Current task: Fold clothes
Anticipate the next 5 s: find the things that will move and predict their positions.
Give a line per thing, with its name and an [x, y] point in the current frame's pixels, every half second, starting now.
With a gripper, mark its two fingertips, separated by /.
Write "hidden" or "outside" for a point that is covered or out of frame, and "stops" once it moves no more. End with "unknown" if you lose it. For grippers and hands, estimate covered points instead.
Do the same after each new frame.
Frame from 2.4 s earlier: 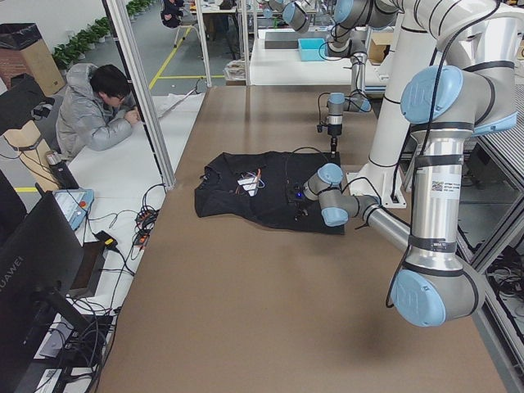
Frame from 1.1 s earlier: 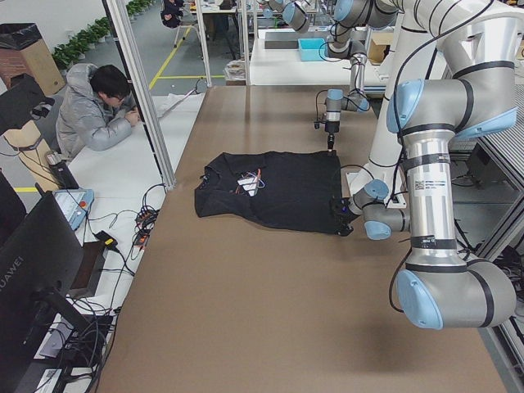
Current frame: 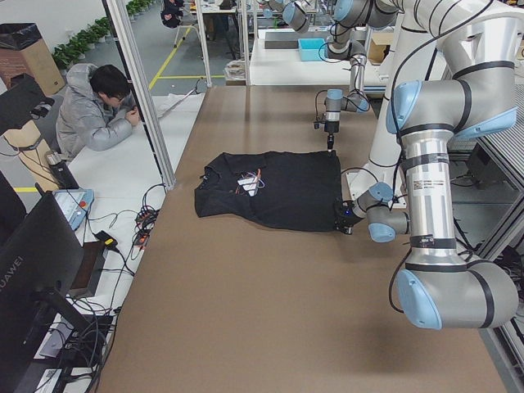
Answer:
black T-shirt: [272, 190] [273, 185] [275, 182] [281, 183] [281, 184] [274, 185] [267, 186] [261, 187] [259, 186] stops
left gripper: [345, 233]/[346, 232] [345, 215]/[346, 213] [345, 200]/[347, 198] [346, 192]/[347, 190] [337, 188]/[339, 187] [316, 191]/[317, 189] [294, 193]/[296, 191] [276, 197]/[278, 195] [261, 206]/[264, 203] [247, 214]/[250, 211] [242, 211]/[246, 208]
right gripper: [329, 151]/[331, 151] [331, 139]/[333, 139] [332, 129]/[333, 129] [329, 124]/[331, 124] [320, 120]/[322, 120] [303, 120]/[305, 120] [286, 119]/[288, 119] [271, 120]/[273, 120] [260, 122]/[262, 122] [249, 125]/[252, 125] [245, 126]/[248, 126]

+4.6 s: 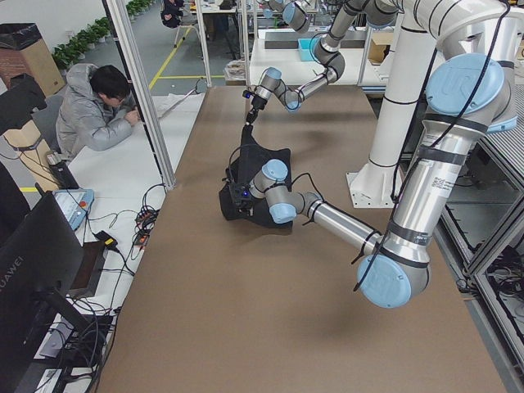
left gripper: [243, 216]/[246, 213] [241, 209]/[246, 207] [239, 202]/[245, 200] [238, 199]/[245, 197] [238, 201]/[244, 199] [237, 201]/[243, 199] stops
right gripper: [246, 125]/[249, 125] [244, 127]/[247, 127] [242, 128]/[246, 128] [246, 132]/[250, 131] [258, 138]/[262, 137] [268, 143]/[272, 141] [278, 146]/[281, 144] [283, 150]/[287, 148] [285, 151]/[288, 150] [287, 151]/[289, 151] [306, 148]/[308, 148]

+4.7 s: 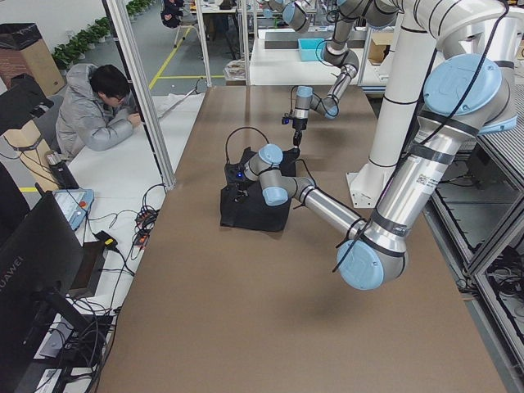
black T-shirt: [259, 191] [273, 189] [285, 187] [288, 188] [288, 188] [288, 188] [288, 188] [288, 187] [284, 186] [281, 185] [273, 186]
left gripper: [234, 202]/[240, 200] [233, 204]/[239, 201] [232, 205]/[238, 202] [235, 208]/[241, 205] [253, 218]/[259, 216] [271, 227]/[277, 226] [283, 234]/[288, 233] [279, 234]/[283, 233] [268, 223]/[272, 223] [257, 213]/[261, 212] [241, 203]/[244, 202]
right gripper: [295, 148]/[297, 148] [316, 149]/[319, 149] [335, 150]/[338, 150] [331, 156]/[334, 154] [319, 153]/[322, 152] [308, 151]/[311, 150] [299, 149]/[303, 148] [299, 148]/[302, 148] [298, 150]/[301, 149] stops

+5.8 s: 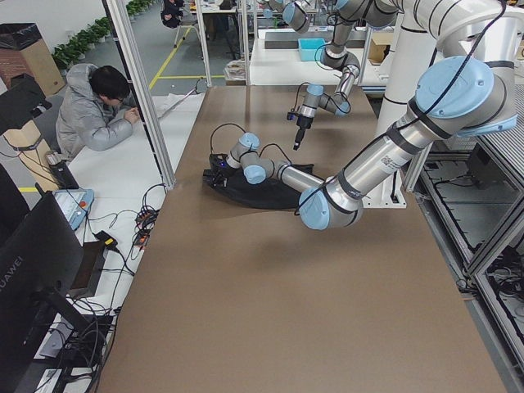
left gripper: [211, 186]/[215, 184] [210, 181]/[214, 178] [209, 179]/[214, 175] [221, 197]/[226, 193] stops
right gripper: [293, 150]/[296, 149] [290, 151]/[293, 150] [286, 152]/[289, 151] [273, 153]/[276, 152] [262, 159]/[265, 158] [253, 163]/[256, 162] [249, 162]/[253, 161] [246, 161]/[249, 160] [242, 158]/[245, 158] [234, 147]/[239, 146] [234, 152]/[238, 151]

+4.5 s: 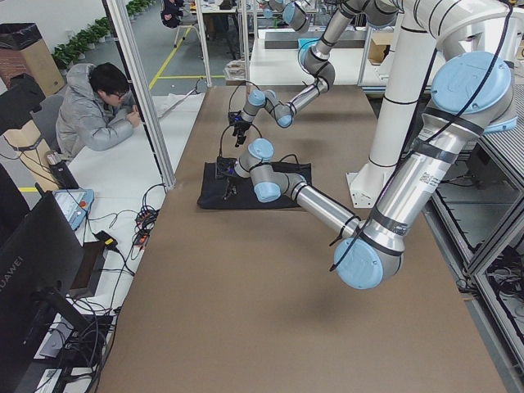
right gripper: [234, 147]/[239, 146] [234, 152]/[238, 151] [244, 154]/[248, 153] [254, 156]/[257, 156] [255, 152]/[258, 152] [259, 152]/[263, 152] [264, 152]/[268, 152] [269, 152]/[273, 151] [273, 153]/[277, 152] [277, 154]/[280, 153] [279, 151]/[283, 151]

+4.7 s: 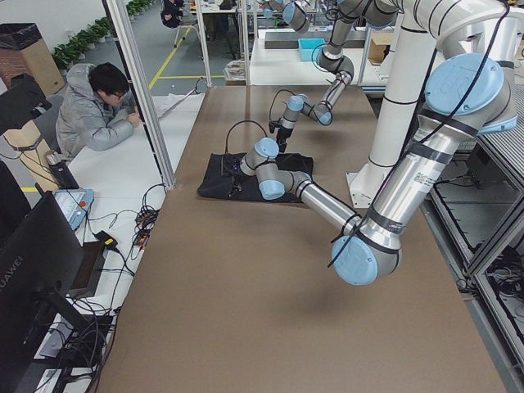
left gripper: [228, 196]/[234, 193] [228, 196]/[234, 192] [227, 195]/[233, 191] [227, 194]/[233, 191] [227, 194]/[232, 191] [226, 194]/[232, 191] [226, 194]/[232, 191] [228, 194]/[234, 190] [244, 189]/[250, 186] [265, 190]/[270, 188] [290, 197]/[295, 195]
right gripper: [278, 154]/[282, 153] [280, 149]/[284, 148] [284, 148]/[288, 147] [292, 154]/[295, 154] [297, 159]/[300, 159] [299, 163]/[302, 163] [300, 167]/[304, 167] [298, 167]/[301, 167] [300, 163]/[303, 163] stops

